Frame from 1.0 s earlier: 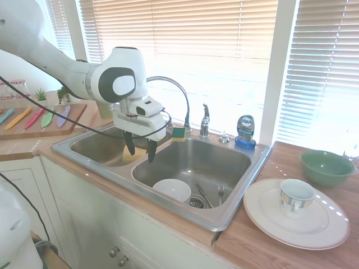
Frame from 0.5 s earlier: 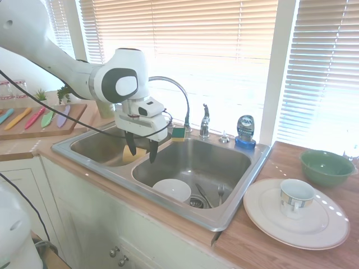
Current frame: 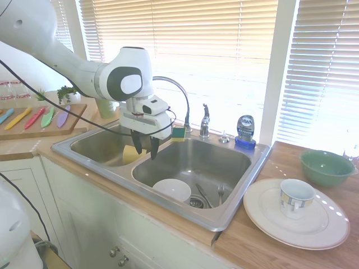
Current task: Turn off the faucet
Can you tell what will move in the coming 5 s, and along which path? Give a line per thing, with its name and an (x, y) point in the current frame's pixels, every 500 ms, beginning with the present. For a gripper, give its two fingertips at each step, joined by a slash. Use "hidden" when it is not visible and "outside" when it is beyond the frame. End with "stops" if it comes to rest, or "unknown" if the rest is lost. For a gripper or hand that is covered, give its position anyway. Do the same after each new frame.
robot gripper: (140, 154)/(153, 159) (158, 143)/(164, 147) (177, 122)/(178, 123) (192, 103)/(193, 103) (205, 98)/(206, 99) (203, 105)/(204, 105) (200, 111)/(201, 112) (200, 112)/(201, 113) (203, 110)/(204, 110) stops

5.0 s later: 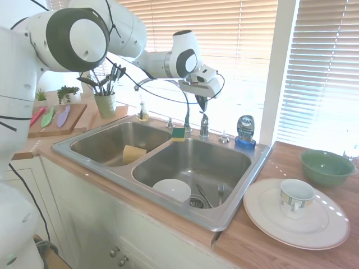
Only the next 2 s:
robot gripper: (204, 111)/(205, 112) (200, 120)/(201, 121) (197, 129)/(199, 130) (183, 144)/(184, 145) (161, 160)/(162, 161)

